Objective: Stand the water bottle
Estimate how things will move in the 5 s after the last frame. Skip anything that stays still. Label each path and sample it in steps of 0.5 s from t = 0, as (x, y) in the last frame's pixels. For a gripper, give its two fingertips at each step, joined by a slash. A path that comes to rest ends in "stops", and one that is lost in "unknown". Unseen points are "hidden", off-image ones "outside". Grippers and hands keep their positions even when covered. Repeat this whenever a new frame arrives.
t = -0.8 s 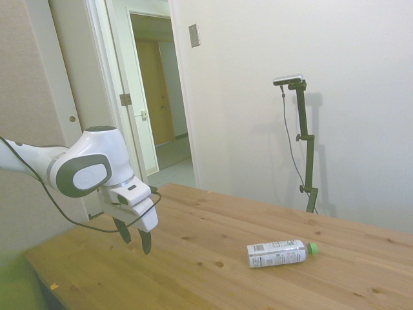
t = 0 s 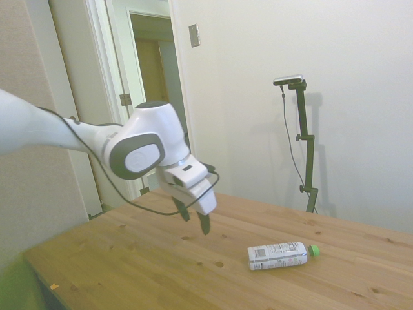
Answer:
white water bottle with green cap: (281, 256) (281, 256) (281, 256) (281, 256) (281, 256) (281, 256) (281, 256) (281, 256) (276, 253) (265, 231) (254, 210)
gripper: (208, 231)/(190, 219) (254, 231)/(234, 218) (306, 233)/(287, 216) (324, 244)/(306, 225) (321, 256)/(304, 237) (317, 261)/(301, 242) (314, 262)/(298, 244) (312, 261)/(297, 243) (311, 258)/(303, 249) (307, 244)/(303, 239) (279, 188)/(274, 184)

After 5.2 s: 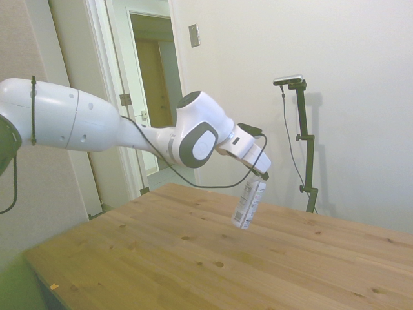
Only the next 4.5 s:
white water bottle with green cap: (249, 201) (246, 198) (247, 201) (251, 208) (255, 213) (253, 213) stops
gripper: (264, 176)/(259, 174) (252, 172)/(248, 170) (253, 174)/(250, 172) (258, 182)/(254, 179) (260, 188)/(257, 185) (261, 188)/(257, 186) (263, 193)/(255, 188) (260, 183)/(245, 174) (232, 202)/(219, 194) (225, 197)/(207, 192)

